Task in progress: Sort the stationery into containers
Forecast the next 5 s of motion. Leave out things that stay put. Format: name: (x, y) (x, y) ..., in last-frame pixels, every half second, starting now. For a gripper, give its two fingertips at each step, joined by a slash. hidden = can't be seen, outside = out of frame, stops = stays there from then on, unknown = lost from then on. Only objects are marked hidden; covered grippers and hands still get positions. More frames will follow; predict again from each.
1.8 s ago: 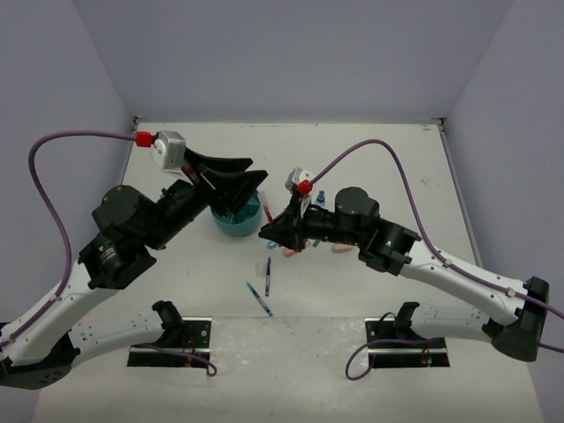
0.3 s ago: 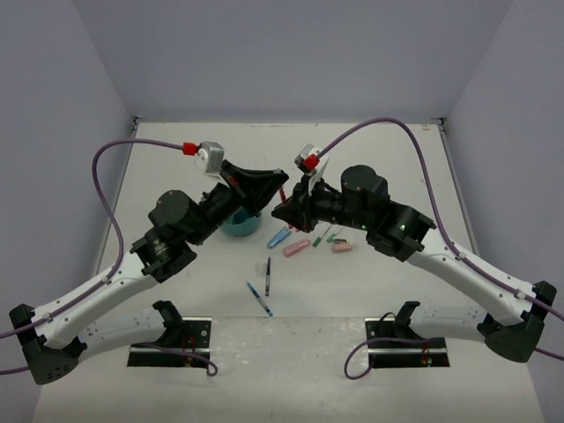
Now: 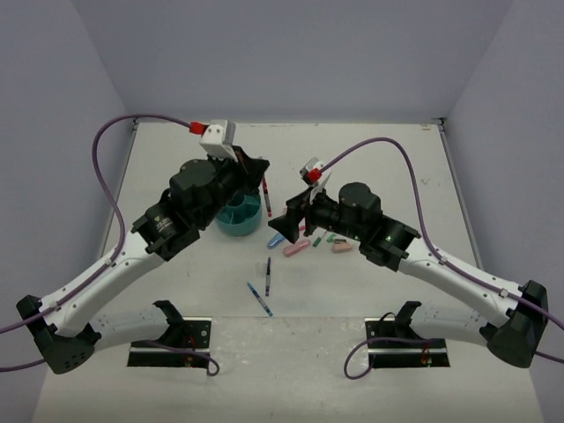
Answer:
red pen with clear cap: (265, 189) (243, 194) hidden hidden (242, 197) stops
robot's left gripper: (266, 161)/(267, 161) (229, 158)/(230, 158) (220, 155)/(221, 154) (221, 169)/(228, 167) (211, 173)/(242, 165) (177, 201)/(212, 195) (163, 221)/(199, 216) (156, 224)/(191, 216) (155, 224)/(189, 215) (156, 223)/(191, 215) (173, 223)/(208, 218)
robot's right gripper: (269, 221)/(286, 202) (299, 226)/(322, 206) (304, 237)/(324, 215) (299, 241)/(319, 221) (289, 238)/(314, 232) (268, 266)/(282, 265) (266, 275)/(275, 274) (268, 277)/(276, 277) (272, 276)/(279, 276) (277, 265)/(279, 265) (276, 267)/(280, 266)

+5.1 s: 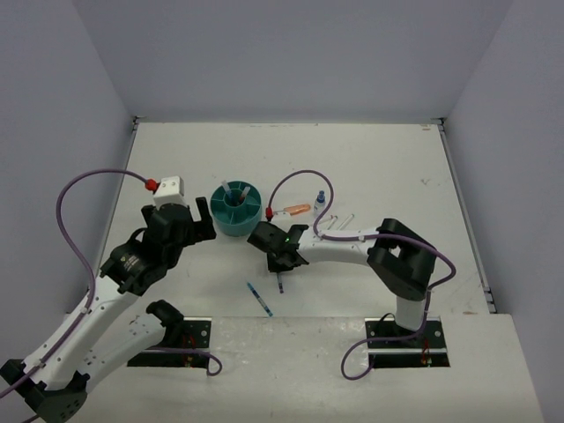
dark purple pen: (279, 274) (279, 274) (307, 253) (322, 259) (323, 259) (321, 258) (317, 259) (283, 260) (265, 252) (265, 244) (267, 238)
clear pen cap: (258, 269) (258, 269) (258, 269) (258, 269) hidden hidden hidden (259, 210) (259, 208) (260, 206) (264, 207)
robot's left gripper: (175, 223)/(210, 218) (186, 223)/(220, 219) (229, 254)/(259, 251) (247, 260)/(257, 259) (251, 265)/(259, 264) (253, 267)/(258, 266) (256, 265)/(256, 265) (260, 212)/(260, 212) (258, 199)/(259, 199) (259, 200)/(260, 200) (264, 203)/(264, 203)
robot's right gripper: (276, 268)/(280, 267) (280, 270)/(280, 270) (312, 236)/(312, 236) (322, 250)/(323, 250) (323, 251)/(323, 251) (322, 250)/(322, 250) (317, 252)/(317, 252) (281, 263)/(281, 263) (262, 242)/(262, 242) (264, 236)/(264, 236) (266, 232)/(266, 232)

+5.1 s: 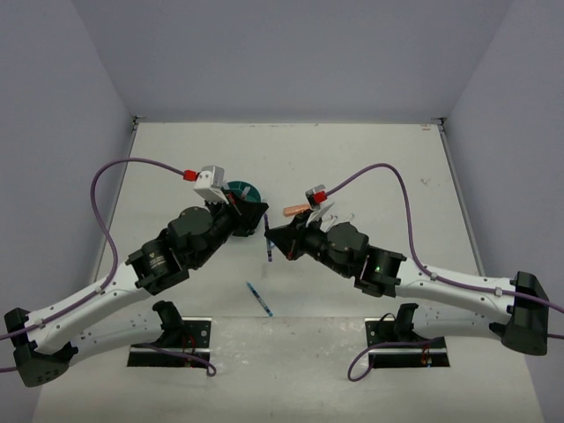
dark purple pen: (268, 237) (267, 231) (265, 224) (265, 222) (264, 226) (268, 228) (275, 228) (276, 228) (280, 222) (283, 225) (286, 234)
clear pen cap: (265, 207) (263, 202) (260, 196) (255, 193) (258, 198) (265, 201) (272, 201) (273, 202) (276, 197) hidden hidden
robot's left gripper: (265, 204)/(266, 204) (264, 198)/(264, 198) (260, 196)/(263, 196) (265, 204)/(269, 204) (269, 208)/(269, 209) (271, 209)/(280, 228) (253, 185)/(261, 198) (279, 187)/(284, 191) (290, 192)/(290, 192) (285, 189)/(286, 189) (285, 201)/(285, 202)
robot's right gripper: (267, 231)/(267, 231) (268, 222)/(268, 222) (264, 218)/(264, 218) (262, 215)/(262, 215) (254, 227)/(259, 222) (261, 234)/(262, 232) (265, 234)/(266, 232) (265, 235)/(267, 233) (270, 231)/(271, 229) (268, 212)/(269, 210) (271, 231)/(272, 229)

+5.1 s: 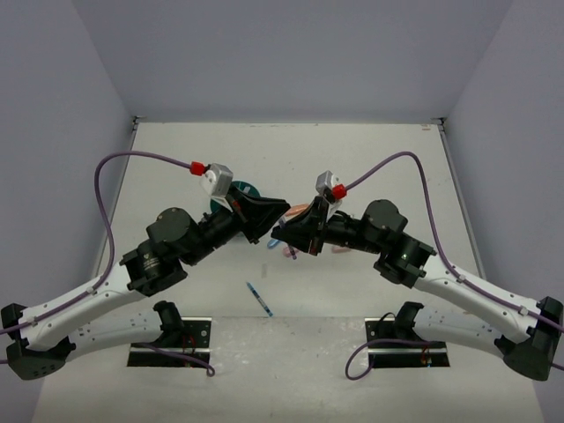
dark purple pen: (286, 235) (293, 234) (292, 232) (292, 229) (284, 221) (277, 216) hidden hidden (230, 204) stops
robot's left gripper: (286, 201)/(288, 203) (295, 203)/(301, 209) (301, 209)/(302, 210) (299, 206)/(300, 207) (300, 204)/(301, 204) (257, 164)/(258, 164) (221, 144)/(222, 143) (225, 171)/(231, 169) (201, 166)/(234, 156) (160, 208)/(195, 195) (169, 226)/(203, 218)
robot's right gripper: (273, 231)/(273, 229) (281, 231)/(282, 229) (280, 238)/(283, 228) (282, 243)/(283, 242) (289, 239)/(290, 238) (293, 221)/(313, 201) (304, 220)/(326, 202) (300, 222)/(322, 205) (289, 240)/(311, 224) (272, 278)/(298, 260) (259, 293)/(277, 279)

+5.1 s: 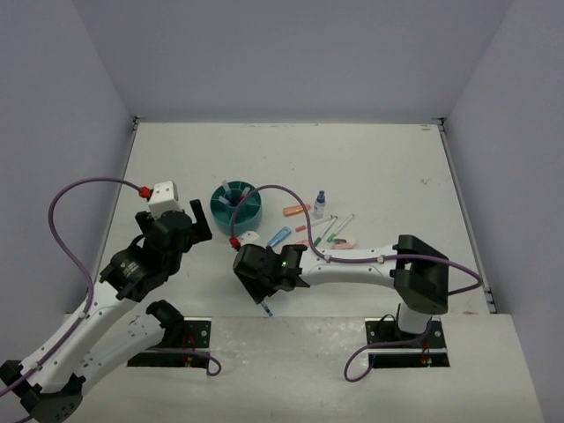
blue pen: (260, 300) (260, 298) (261, 295) (292, 270) (335, 239) (332, 242) (328, 244) (308, 257) (279, 248) (264, 243) (264, 244)
clear pen cap: hidden hidden hidden hidden (264, 270) hidden hidden hidden hidden (261, 212) (261, 213)
robot's left gripper: (168, 225)/(202, 218) (160, 225)/(194, 216) (160, 225)/(195, 216) (223, 234)/(254, 231) (251, 257)/(273, 255) (259, 264)/(268, 263) (263, 266)/(265, 266) (258, 242)/(260, 241) (254, 198)/(256, 198) (259, 205)/(261, 205) (259, 207)/(261, 207)
robot's right gripper: (256, 294)/(273, 280) (259, 301)/(267, 295) (259, 298)/(259, 298) (329, 231)/(329, 231) (336, 240)/(336, 240) (332, 242)/(332, 242) (330, 245)/(330, 245) (303, 261)/(303, 261) (263, 250)/(263, 249) (264, 243)/(264, 243) (264, 244)/(265, 244)

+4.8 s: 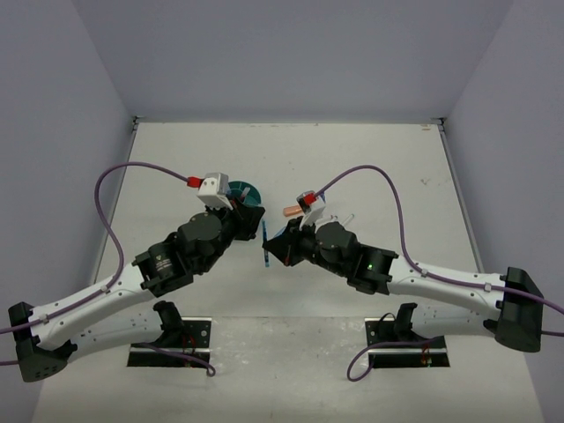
blue pen: (265, 243) (263, 244) (263, 242) (264, 241) (264, 239) (265, 231) (267, 220) (267, 216) (267, 220) (270, 223) (271, 224)
clear pen cap: (263, 214) (259, 211) (260, 211) (261, 210) (261, 210) (261, 204) (262, 194) (262, 191) (262, 195) (265, 198) (265, 199)
robot's left gripper: (260, 208)/(262, 208) (255, 201)/(257, 201) (255, 200)/(258, 200) (257, 205)/(259, 205) (260, 208)/(262, 207) (259, 200)/(261, 200) (260, 201)/(264, 201) (269, 208)/(272, 209) (274, 216)/(275, 217) (259, 199)/(281, 220) (254, 183)/(268, 193)
robot's right gripper: (265, 244)/(265, 244) (263, 246)/(263, 246) (262, 247)/(263, 247) (262, 245)/(262, 245) (263, 241)/(264, 240) (265, 229)/(265, 229) (268, 229)/(268, 229) (267, 220)/(267, 220) (258, 233)/(262, 226) (258, 233)/(258, 232) (259, 238)/(259, 236)

